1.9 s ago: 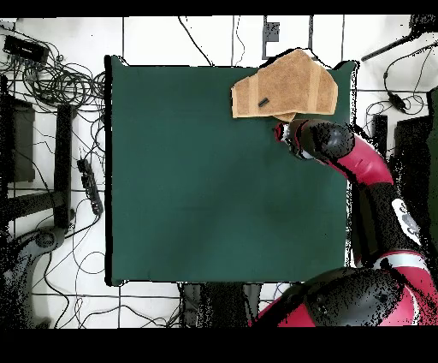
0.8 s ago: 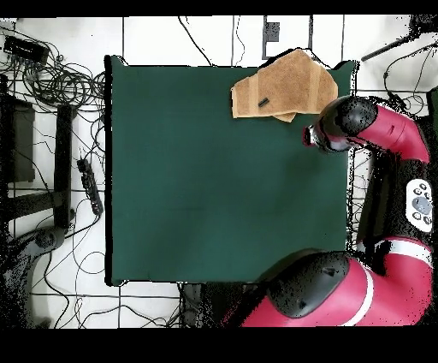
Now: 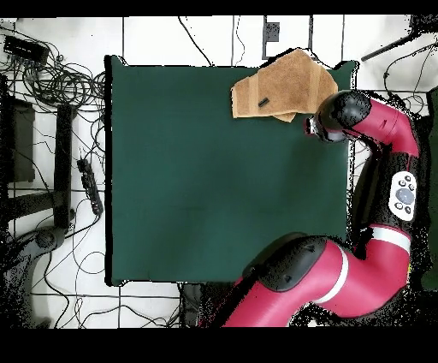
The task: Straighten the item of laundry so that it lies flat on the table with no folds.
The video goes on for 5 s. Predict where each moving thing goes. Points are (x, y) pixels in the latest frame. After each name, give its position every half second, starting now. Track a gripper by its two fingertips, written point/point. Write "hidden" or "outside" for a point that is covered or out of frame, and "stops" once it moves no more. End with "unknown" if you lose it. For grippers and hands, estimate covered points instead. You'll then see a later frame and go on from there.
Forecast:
gripper: (309, 131)/(321, 129) (309, 130)/(321, 129) (302, 130)/(314, 130) (306, 116)/(320, 116) (314, 93)/(331, 92) (311, 85)/(328, 84) (310, 85)/(326, 84) (306, 87)/(321, 87) (292, 100)/(305, 100) (295, 97)/(308, 97) (296, 102)/(309, 103)

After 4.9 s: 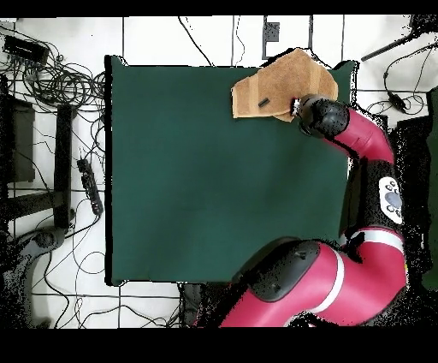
gripper: (296, 102)/(309, 102) (296, 103)/(309, 104) (308, 110)/(320, 111) (317, 115)/(329, 117) (316, 115)/(329, 116) (316, 115)/(328, 117) (312, 116)/(325, 118) (310, 117)/(323, 119) (311, 117)/(323, 119) (306, 116)/(319, 118) (295, 105)/(307, 107)

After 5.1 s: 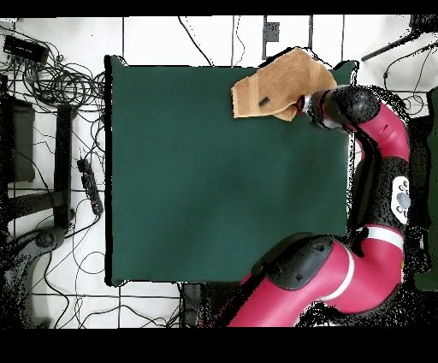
gripper: (295, 104)/(307, 105) (296, 96)/(307, 98) (296, 95)/(307, 97) (296, 95)/(307, 97) (298, 93)/(309, 95) (298, 91)/(310, 94) stops

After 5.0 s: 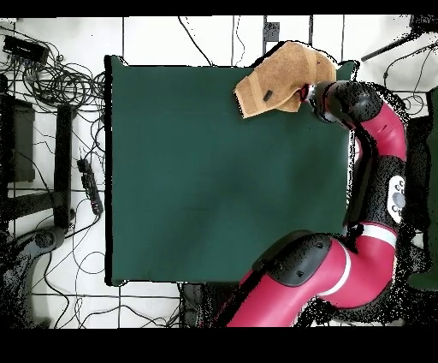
gripper: (300, 89)/(311, 92) (300, 90)/(312, 92) (300, 90)/(311, 92) (300, 90)/(312, 92) (305, 91)/(309, 92) (301, 94)/(312, 96) (300, 93)/(311, 96) (305, 93)/(310, 94) (308, 93)/(308, 93) (299, 99)/(299, 99) (293, 123)/(293, 123)

